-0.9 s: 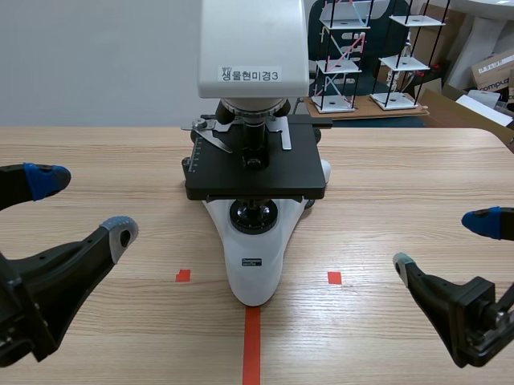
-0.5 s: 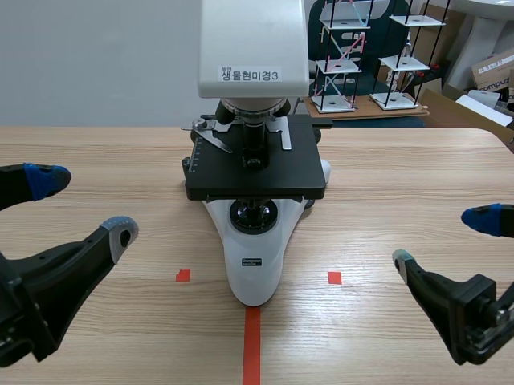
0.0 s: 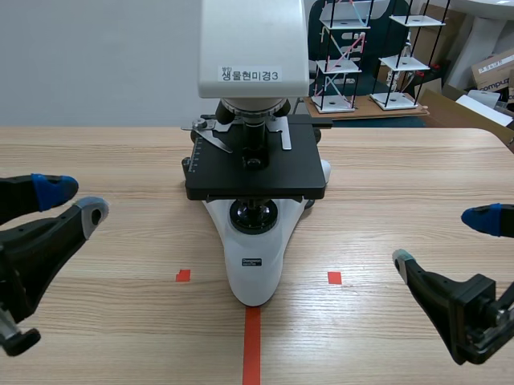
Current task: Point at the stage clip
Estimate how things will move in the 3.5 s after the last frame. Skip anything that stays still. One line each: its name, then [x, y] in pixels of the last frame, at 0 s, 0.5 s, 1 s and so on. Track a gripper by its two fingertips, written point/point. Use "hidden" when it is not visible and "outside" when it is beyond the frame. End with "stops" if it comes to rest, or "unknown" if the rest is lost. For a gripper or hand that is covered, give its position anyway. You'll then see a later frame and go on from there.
robot's left gripper: [84, 193]/[99, 204] [80, 139]/[80, 139] [131, 115]/[131, 115] [156, 122]/[156, 122] [159, 132]/[159, 132] stops

